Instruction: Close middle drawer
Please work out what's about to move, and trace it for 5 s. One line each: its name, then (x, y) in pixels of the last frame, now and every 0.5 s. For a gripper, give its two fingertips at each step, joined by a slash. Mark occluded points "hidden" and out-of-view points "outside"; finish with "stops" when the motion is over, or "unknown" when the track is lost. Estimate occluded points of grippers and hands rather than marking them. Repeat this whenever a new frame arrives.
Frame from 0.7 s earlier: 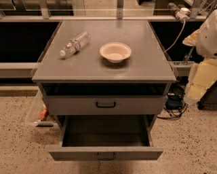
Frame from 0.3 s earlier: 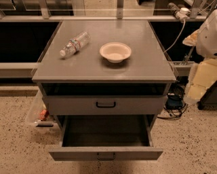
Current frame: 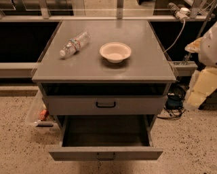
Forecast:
robot gripper: (185, 49)/(188, 108) (179, 78)/(177, 127) (176, 87)/(173, 133) (175, 95)/(171, 140) (171, 124)/(160, 161) (164, 131)/(157, 153) (160, 139)/(157, 151) (160, 147)/(158, 153) (157, 157)/(156, 160) (152, 164)/(151, 167) (147, 158)/(146, 161)

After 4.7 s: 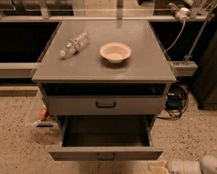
gray drawer with black handle: (106, 138) (106, 134) (106, 131) (106, 128) (106, 126) (106, 123) (106, 122) (106, 119) stops
robot gripper: (149, 164)/(149, 167) (145, 155)/(145, 158) (142, 146)/(141, 149) (139, 140)/(138, 142) (138, 138)/(137, 141) (137, 137)/(137, 140) (136, 134)/(136, 136) (135, 129)/(135, 131) (135, 127)/(134, 129) (138, 129)/(138, 131) (148, 136)/(147, 139)

